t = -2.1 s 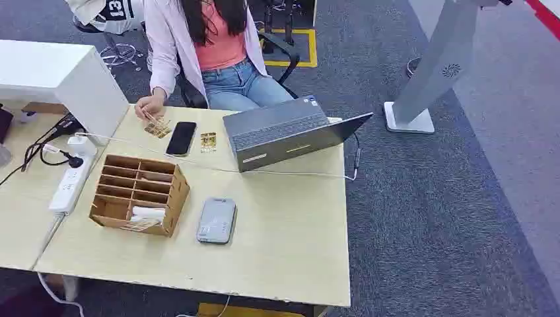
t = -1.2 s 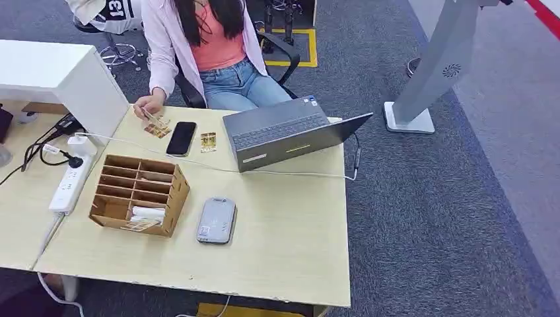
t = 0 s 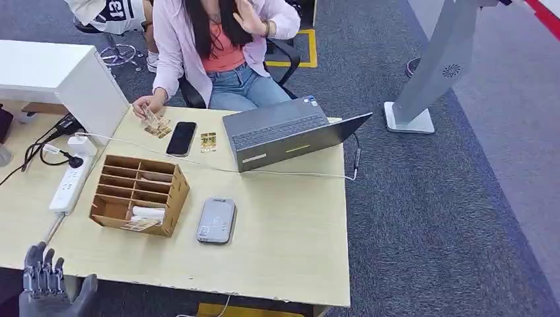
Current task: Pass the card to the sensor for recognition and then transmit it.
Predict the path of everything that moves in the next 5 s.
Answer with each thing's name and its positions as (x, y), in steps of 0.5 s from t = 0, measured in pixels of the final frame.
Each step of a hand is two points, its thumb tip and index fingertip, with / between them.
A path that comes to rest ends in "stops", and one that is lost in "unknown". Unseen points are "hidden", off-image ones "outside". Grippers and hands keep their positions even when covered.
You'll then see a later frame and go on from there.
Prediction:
printed card: (150, 116) (140, 112) (37, 79) (37, 113) (44, 110) (58, 109) (102, 129) (153, 140) (178, 159) (196, 179) (211, 197)
robot hand: (92, 277)/(61, 259) (42, 201)/(0, 207) outside (37, 130)/(2, 105) (41, 122)/(22, 82) (53, 113)/(45, 100) (99, 132)/(96, 120) (149, 142)/(149, 132) (174, 161)/(175, 150) (193, 181)/(193, 169) (208, 199)/(209, 186)
human hand on the left: (148, 109)/(141, 113) (142, 103)/(136, 102) (53, 73)/(41, 67) (46, 94)/(39, 99) (55, 98)/(47, 99) (80, 113)/(74, 105) (125, 136)/(117, 134) (125, 137)/(116, 137) (126, 140)/(117, 140) (127, 144)/(119, 144) (128, 147)/(120, 146)
human hand on the right: (235, 15)/(236, 1) (281, 104)/(285, 109) outside outside outside outside outside outside outside outside outside

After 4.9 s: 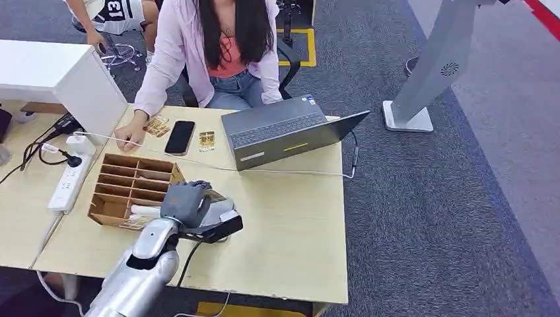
printed card: (210, 196) (214, 202) (211, 194) (121, 81) (117, 80) (160, 121) (155, 131) stops
robot hand: (207, 198)/(208, 185) (210, 206)/(212, 192) (207, 196)/(207, 183) (119, 85)/(109, 74) (99, 80)/(92, 58) (110, 100)/(78, 38) (123, 120)/(92, 63) (153, 173)/(133, 123) (168, 210)/(159, 159) (161, 231)/(157, 180) (158, 239)/(154, 188)
human hand on the left: (128, 147)/(120, 146) (128, 147)/(120, 146) (128, 147)/(120, 146) (128, 86)/(128, 114) (116, 73)/(112, 84) (155, 110)/(146, 115) (141, 118)/(132, 119) (135, 121)/(128, 120) stops
bystander's hand: (105, 46)/(100, 53) (105, 49)/(101, 55) (120, 47)/(115, 53) (112, 50)/(107, 56) (117, 47)/(111, 53) stops

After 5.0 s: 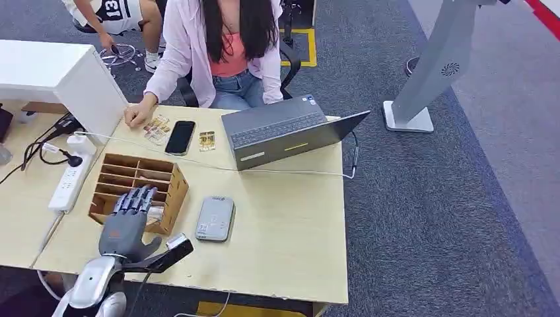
printed card: (139, 223) (139, 223) (139, 223) (139, 223) (139, 222) (138, 222) (138, 222) (140, 219) (141, 213) (139, 206) (113, 133)
robot hand: (158, 239)/(154, 188) (152, 244)/(144, 193) (146, 244)/(135, 193) (143, 238)/(128, 187) (141, 233)/(123, 181) (143, 231)/(125, 180) (144, 230)/(126, 182) (141, 225)/(131, 192) (136, 214)/(136, 204) (134, 207)/(134, 197) (106, 134)/(104, 122)
human hand on the left: (133, 124)/(127, 123) (133, 124)/(127, 123) (133, 124)/(127, 123) (133, 124)/(127, 123) (133, 124)/(127, 123) (133, 124)/(127, 123) (133, 124)/(127, 123) (133, 124)/(127, 123) (133, 124)/(127, 123) (133, 124)/(127, 123) (115, 104)/(112, 110)

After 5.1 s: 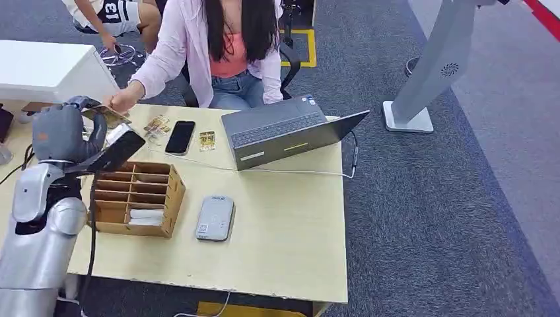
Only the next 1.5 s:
printed card: (107, 116) (54, 42) (60, 50) (110, 101)
robot hand: (99, 116)/(96, 103) (49, 42)/(43, 28) (53, 47)/(55, 36) (67, 91)/(39, 39)
human hand on the left: (111, 99)/(109, 107) (80, 44)/(73, 55) (75, 52)/(71, 63) (112, 104)/(105, 107)

